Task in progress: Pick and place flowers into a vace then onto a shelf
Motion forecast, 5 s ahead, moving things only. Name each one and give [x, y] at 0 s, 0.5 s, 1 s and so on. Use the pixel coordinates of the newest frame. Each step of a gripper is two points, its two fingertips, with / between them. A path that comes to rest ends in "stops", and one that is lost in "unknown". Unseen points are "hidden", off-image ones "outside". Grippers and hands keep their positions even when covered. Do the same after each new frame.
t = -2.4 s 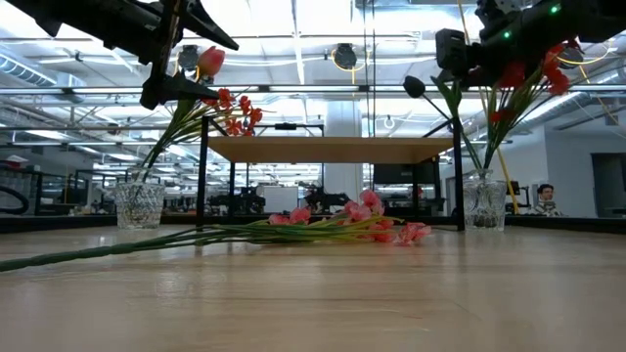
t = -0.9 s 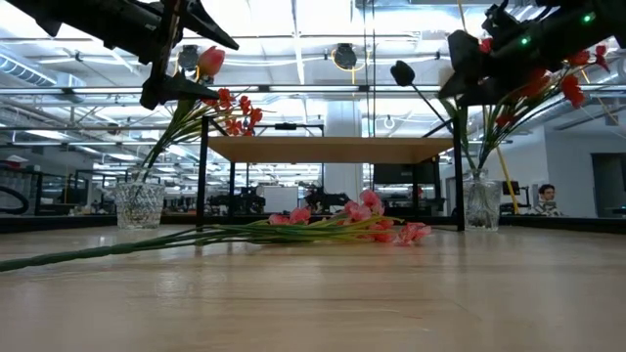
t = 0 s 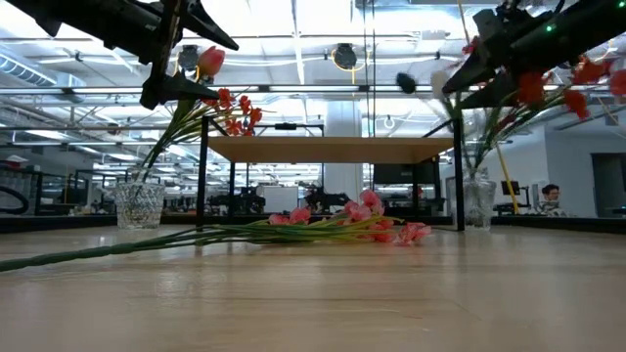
red flower bunch: [521, 117] [520, 117] [519, 116] [516, 115] [509, 115] [506, 115] [500, 111] [492, 106] [486, 106] [484, 112] [489, 116]
black tulip: [447, 133] [450, 129] [452, 125] [452, 127] [449, 136] [450, 132] [452, 142] stops
robot's left gripper: [222, 95]/[238, 47] [223, 93]/[239, 44] [223, 93]/[239, 44] [227, 108]/[245, 60] [238, 104]/[256, 53] [239, 103]/[255, 53] [239, 102]/[255, 50] [239, 102]/[255, 50] [239, 102]/[255, 51] [238, 103]/[254, 52] [235, 110]/[252, 60]
robot's right gripper: [444, 88]/[459, 104] [442, 79]/[454, 98] [446, 75]/[458, 90] [446, 82]/[459, 95] [439, 78]/[451, 93] [440, 75]/[449, 92] [438, 40]/[445, 55] [431, 35]/[437, 51] [423, 23]/[434, 62] [418, 1]/[426, 36] [421, 22]/[429, 51]

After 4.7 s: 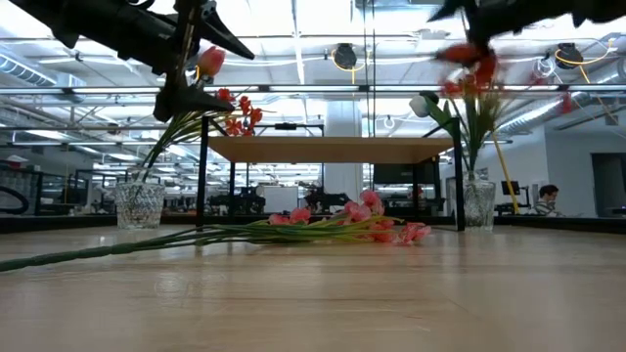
pink flower bunch: [240, 233] [240, 233] [240, 233] [240, 233] [240, 233] [240, 233] [240, 233] [240, 233] [236, 233] [230, 233] [224, 233]
red flower bunch: [483, 114] [494, 118] [499, 119] stops
robot's left gripper: [237, 107]/[253, 56] [234, 111]/[252, 60] [233, 113]/[251, 63] [233, 113]/[250, 64] [224, 106]/[234, 39] [151, 117]/[170, 29] [113, 124]/[151, 37] [186, 176]/[225, 105] [233, 219]/[277, 186] [225, 247]/[264, 238] [240, 245]/[243, 245]
robot's right gripper: [418, 14]/[427, 44] [416, 9]/[424, 38] outside outside outside/[419, 37] [426, 84]/[438, 117] [509, 159]/[523, 195] [508, 147]/[522, 187] [510, 148]/[522, 188] [512, 148]/[522, 189] [516, 158]/[525, 197]

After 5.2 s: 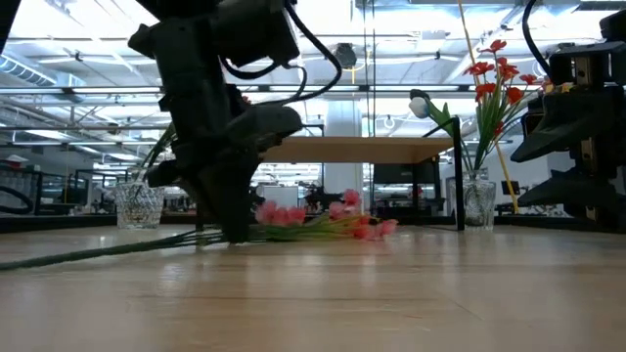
pink flower bunch: [221, 233] [255, 85] [229, 20] [174, 35] [153, 56] [149, 66] [146, 74] [159, 98] [172, 119] [181, 133] [177, 153]
wide textured glass vase: [140, 200] [140, 200] [140, 200] [140, 200] [140, 200] [140, 200] [140, 200] [140, 200] [148, 198] [153, 198] [145, 202]
pink tulip: [178, 123] [178, 123] [178, 123] [178, 123] [178, 123] [178, 123] [173, 121] [175, 122] [188, 134] [192, 146] [185, 165]
orange-red flower bunch: [197, 138] [197, 138] [197, 138] [197, 138] [197, 138] [197, 138] [197, 138] [197, 138] [202, 141] [206, 151] [199, 163]
robot's left gripper: [243, 236]/[244, 236] [264, 69]/[265, 68] [212, 13]/[212, 12] [159, 21]/[159, 21] [138, 67]/[139, 67] [135, 76]/[136, 76] [132, 85]/[133, 85] [149, 101]/[150, 101] [171, 128]/[172, 128] [180, 140]/[181, 140] [180, 155]/[182, 155]
robot's right gripper: [516, 159]/[525, 198] [520, 169]/[529, 206] [525, 181]/[534, 216] [505, 185]/[517, 218] [481, 187]/[497, 217] stops

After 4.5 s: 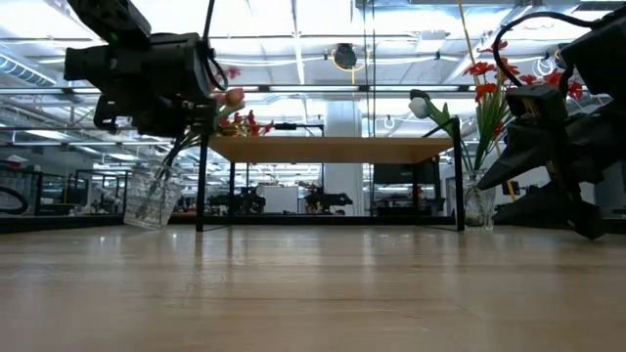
pink flower bunch: [181, 133] [177, 153] [174, 169] [180, 175] [181, 176] [181, 177] [175, 186] [169, 196] [168, 202] [167, 203] [161, 212]
wide textured glass vase: [153, 198] [145, 202] [143, 206] [157, 207] [160, 207] [160, 207] [142, 207] [122, 207] [113, 207] [132, 207] [170, 206]
pink tulip: [192, 146] [185, 165] [182, 181] [189, 184] [191, 186] [191, 188] [185, 193] [189, 204] [201, 215] stops
orange-red flower bunch: [206, 151] [199, 163] [194, 173] [201, 175] [203, 177] [204, 178] [200, 185] [203, 194] [211, 203] [219, 209] [209, 203]
robot's left gripper: [180, 140]/[181, 140] [180, 155]/[182, 155] [184, 176]/[184, 175] [201, 179]/[202, 178] [211, 175]/[212, 174] [201, 182]/[202, 182] [185, 188]/[186, 188] [179, 198]/[180, 198] [176, 209]/[177, 208] [172, 206]/[185, 197] [166, 174]/[191, 152]
robot's right gripper: [482, 190]/[498, 219] [483, 191]/[498, 220] [457, 144]/[466, 176] [415, 114]/[422, 137] [350, 119]/[362, 146] [238, 133]/[259, 165] [215, 150]/[241, 186] [211, 138]/[233, 177] [209, 135]/[227, 172] [208, 135]/[226, 174] [216, 153]/[235, 189]

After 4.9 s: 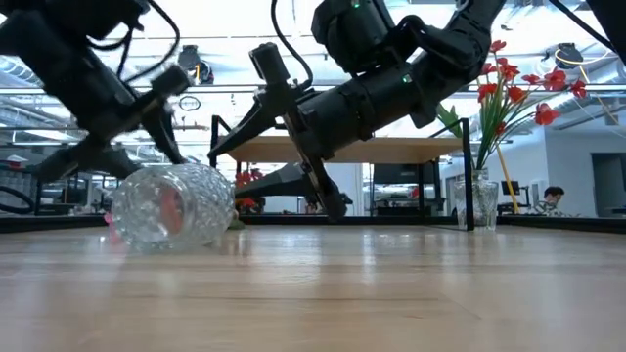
pink flower bunch: [161, 212] [161, 212] [161, 212] [161, 212] [161, 212] [169, 212] [184, 210] [190, 204] [187, 206] stops
wide textured glass vase: [173, 206] [158, 206] [143, 206] [134, 207] [132, 207] [130, 207] [135, 207] [150, 208] [137, 208] [128, 207] [138, 207]
narrow cut-glass vase: [476, 200] [476, 200] [476, 200] [479, 201] [484, 201] [488, 201] [494, 201] stops
red flower bunch: [503, 120] [503, 120] [503, 120] [505, 120] [510, 120] [514, 120] [519, 120] stops
black tulip: [457, 142] [457, 142] [457, 142] [460, 142] [465, 143] [469, 143] [474, 143] stops
white tulip: [461, 145] [461, 145] [461, 145] [463, 146] [468, 147] [473, 148] [478, 149] stops
pink tulip: [202, 217] [202, 217] [202, 217] [203, 217] [203, 217] [208, 217] [216, 218] stops
orange-red flower bunch: [209, 203] [206, 203] [204, 203] [202, 203] [201, 202] [206, 206] [219, 207] [223, 205] [219, 204] stops
wooden shelf with black frame: [340, 166] [340, 166] [340, 166] [343, 166] [348, 166] [353, 166] [359, 166] stops
robot's left gripper: [164, 192]/[189, 172] [128, 176]/[156, 160] [138, 209]/[170, 196] [169, 214]/[199, 212] [175, 223]/[211, 223] [172, 243]/[193, 244] [188, 237]/[190, 237] [209, 214]/[210, 213] [230, 207]/[232, 207] [217, 209]/[219, 208] [206, 206]/[215, 202]
robot's right gripper: [215, 153]/[235, 189] [226, 150]/[241, 181] [243, 165]/[257, 195] [285, 202]/[299, 231] [287, 201]/[299, 231] [286, 201]/[298, 231] [283, 196]/[297, 227] [286, 182]/[301, 215] [310, 192]/[325, 232] [302, 185]/[316, 224] [290, 161]/[301, 203]

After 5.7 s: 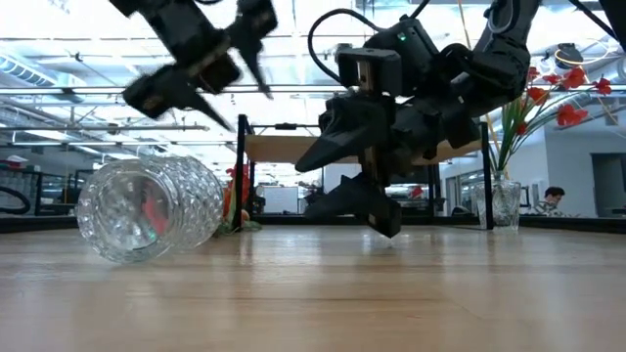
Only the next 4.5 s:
pink flower bunch: [181, 212] [181, 212] [189, 212] [191, 212] [192, 212] [194, 211] [214, 203] [235, 199] [228, 206] [235, 194]
wide textured glass vase: [150, 208] [139, 208] [154, 208] [171, 207] [166, 208] [162, 208] [191, 206] [178, 208] [163, 208] [164, 208]
pink tulip: [219, 218] [219, 218] [231, 218] [233, 218] [233, 218] [233, 218] [235, 214] [227, 213] [231, 211] [228, 208]
orange-red flower bunch: [214, 204] [214, 204] [224, 206] [222, 206] [222, 206] [222, 206] [228, 206] [225, 208] [246, 212] [274, 214]
robot's left gripper: [225, 130]/[264, 100] [172, 189]/[215, 175] [188, 233]/[234, 215] [193, 202]/[239, 180] [147, 214]/[194, 203] [157, 245]/[207, 234] [223, 228]/[265, 204] [238, 235]/[279, 208] [247, 235]/[277, 213] [243, 179]/[268, 156]
robot's right gripper: [299, 163]/[308, 206] [284, 167]/[296, 201] [287, 171]/[298, 202] [287, 178]/[300, 208] [280, 173]/[293, 203] [271, 187]/[285, 217] [267, 182]/[282, 214] [257, 176]/[268, 203] [260, 196]/[261, 198] [263, 196]/[263, 196]

